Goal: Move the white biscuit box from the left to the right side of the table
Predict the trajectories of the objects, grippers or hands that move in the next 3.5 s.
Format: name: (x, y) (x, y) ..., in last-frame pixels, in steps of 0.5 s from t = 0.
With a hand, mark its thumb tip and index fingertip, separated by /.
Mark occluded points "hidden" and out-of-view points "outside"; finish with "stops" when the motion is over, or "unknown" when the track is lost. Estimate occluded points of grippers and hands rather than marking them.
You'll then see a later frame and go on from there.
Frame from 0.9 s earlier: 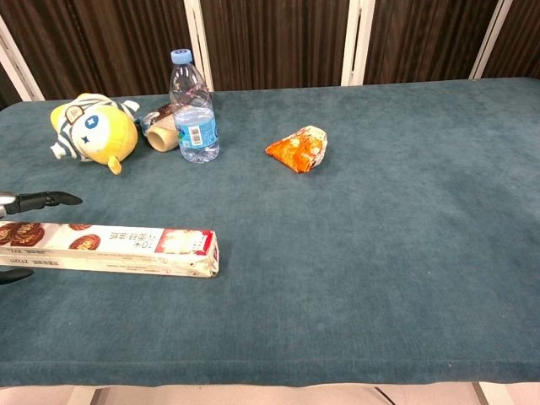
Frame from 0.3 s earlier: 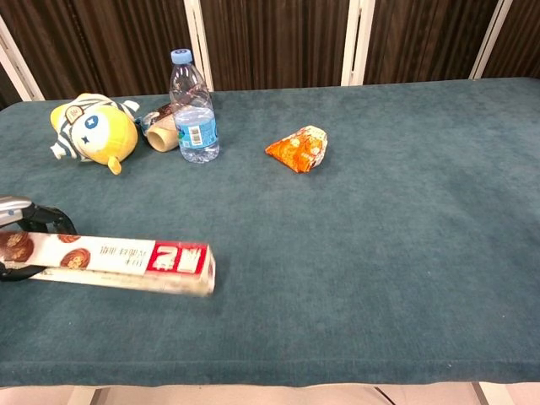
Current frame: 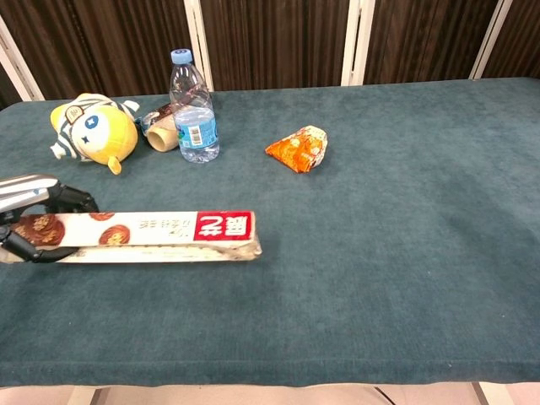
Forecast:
long white biscuit box: (129, 237) (192, 193) (200, 178) (208, 164) (212, 165) (307, 123) (438, 163) (454, 196)
left robot hand: (79, 249)/(98, 216) (134, 212)/(148, 175) (144, 198)/(157, 159) (147, 186)/(159, 146) (145, 187)/(162, 144) (96, 148)/(122, 68) (0, 185)/(16, 114) (0, 198)/(8, 133)
right robot hand: outside (445, 154)/(397, 71) (334, 177)/(289, 111) (299, 170)/(263, 121) (294, 159)/(278, 121) (377, 123)/(370, 84) (504, 166)/(489, 130) (538, 198)/(513, 145)

